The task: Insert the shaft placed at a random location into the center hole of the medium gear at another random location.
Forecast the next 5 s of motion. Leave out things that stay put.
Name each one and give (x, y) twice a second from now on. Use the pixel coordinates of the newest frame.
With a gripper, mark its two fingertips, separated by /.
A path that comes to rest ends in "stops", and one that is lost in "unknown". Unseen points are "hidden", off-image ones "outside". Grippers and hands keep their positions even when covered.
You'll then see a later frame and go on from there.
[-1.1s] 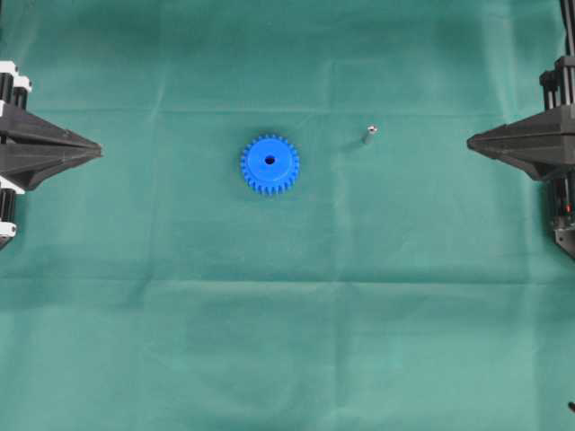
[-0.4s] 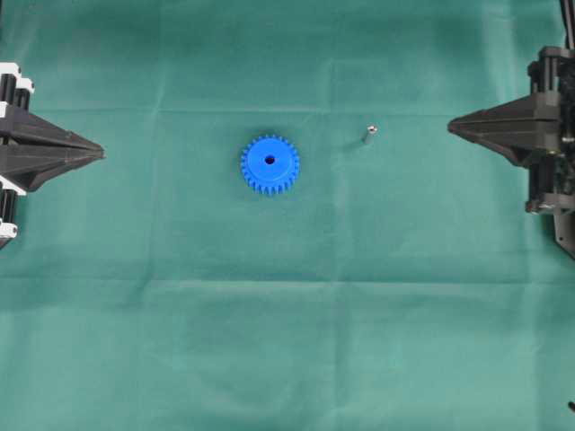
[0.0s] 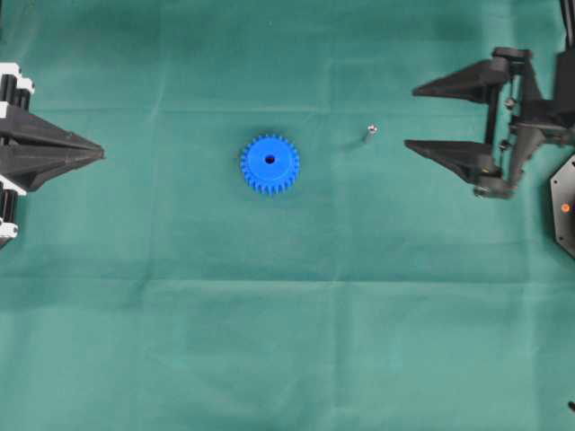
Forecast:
small metal shaft: (370, 135) (370, 135) (370, 135) (370, 134) (369, 127) (367, 113) (329, 121) (281, 135) (275, 144) stops
robot's right gripper: (400, 148)/(409, 86) (364, 145)/(376, 95) (356, 153)/(368, 109) (361, 132)/(363, 125) (359, 122)/(361, 115) (362, 109)/(364, 101) (318, 114)/(320, 106) (267, 130)/(268, 122) (264, 140)/(266, 132) (263, 142)/(265, 134) (261, 138)/(263, 130)

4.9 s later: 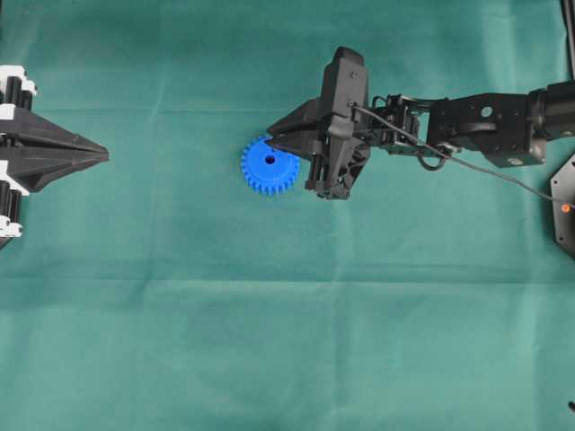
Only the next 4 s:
small metal shaft: (272, 144) (270, 150) (269, 155) (269, 158) (270, 160) (270, 160) (270, 160) hidden (270, 160)
robot's right gripper: (262, 139)/(263, 131) (257, 147)/(259, 139) (257, 152)/(258, 145) (258, 157)/(259, 150) (258, 160)/(260, 152) (255, 179)/(262, 137) (247, 168)/(255, 120) (260, 154)/(268, 100) (313, 151)/(320, 95)

